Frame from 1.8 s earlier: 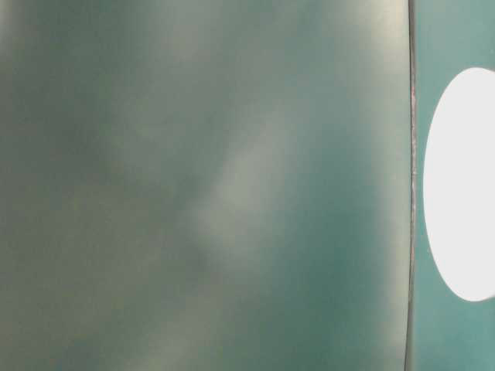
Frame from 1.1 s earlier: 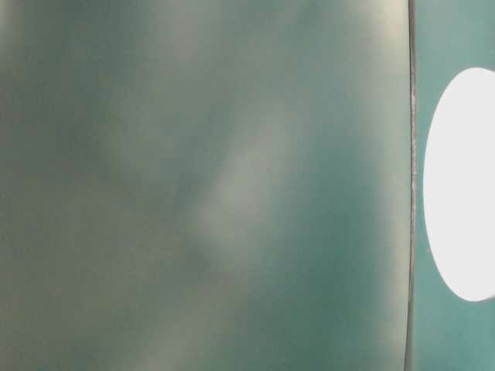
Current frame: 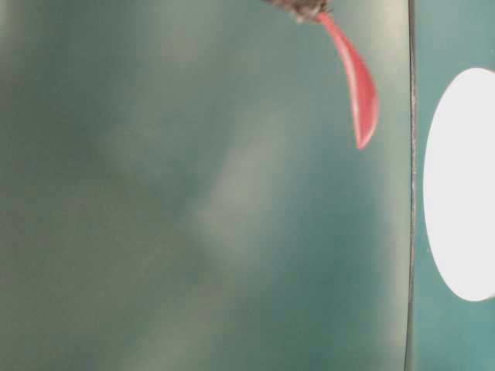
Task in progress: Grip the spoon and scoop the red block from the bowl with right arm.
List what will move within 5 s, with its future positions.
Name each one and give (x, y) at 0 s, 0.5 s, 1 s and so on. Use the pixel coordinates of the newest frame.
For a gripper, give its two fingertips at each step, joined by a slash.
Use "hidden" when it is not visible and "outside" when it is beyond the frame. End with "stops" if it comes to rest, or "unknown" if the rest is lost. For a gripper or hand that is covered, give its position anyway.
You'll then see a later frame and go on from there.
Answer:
red plastic spoon: (353, 66) (385, 68) (409, 87) (433, 101) (458, 108) (449, 143) (440, 178) (431, 212) (431, 208) (431, 205) (434, 202)
black robot gripper: (318, 15)/(322, 18) (340, 32)/(339, 37) (364, 61)/(361, 70) (389, 81)/(385, 89) (428, 95)/(424, 103) (414, 127)/(411, 134) (401, 158)/(398, 165) (388, 189)/(385, 195) (389, 185)/(386, 191) (390, 181)/(387, 186) (395, 177)/(392, 182)

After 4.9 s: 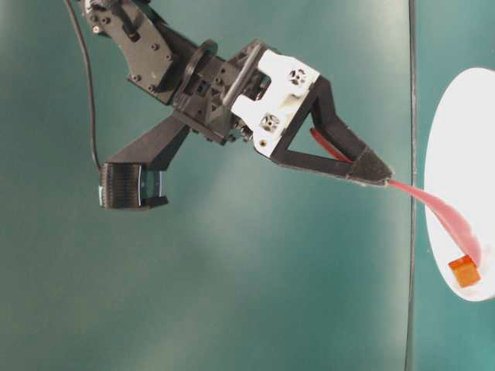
red plastic spoon: (431, 202) (447, 202) (456, 202) (445, 179) (402, 180) (378, 158) (384, 118) (357, 126) (316, 130) (264, 131) (246, 133)
red-orange block: (465, 271) (477, 267) (486, 265) (475, 244) (422, 250) (391, 226) (391, 177) (363, 188) (320, 193) (269, 194) (251, 197)
black robot gripper: (391, 178)/(387, 182) (412, 176)/(408, 181) (424, 177)/(420, 182) (415, 155)/(411, 161) (373, 148)/(368, 154) (351, 122)/(346, 128) (359, 79)/(353, 84) (336, 86)/(329, 91) (298, 89)/(291, 95) (248, 89)/(241, 95) (230, 92)/(223, 98)

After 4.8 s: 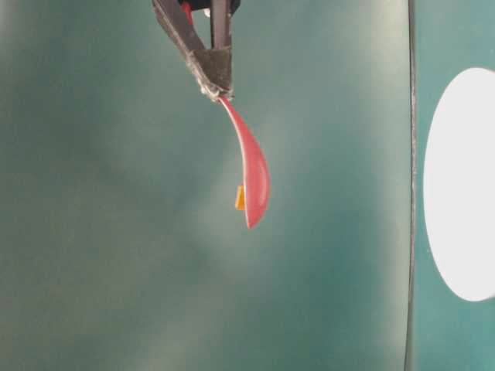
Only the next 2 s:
red plastic spoon: (243, 134) (252, 133) (261, 132) (252, 134) (240, 138)
red-orange block: (247, 198) (257, 195) (267, 193) (258, 195) (244, 199)
black robot gripper: (227, 92)/(220, 98) (234, 91)/(228, 97) (242, 91)/(236, 97) (235, 93)/(229, 99) (224, 96)/(218, 102)

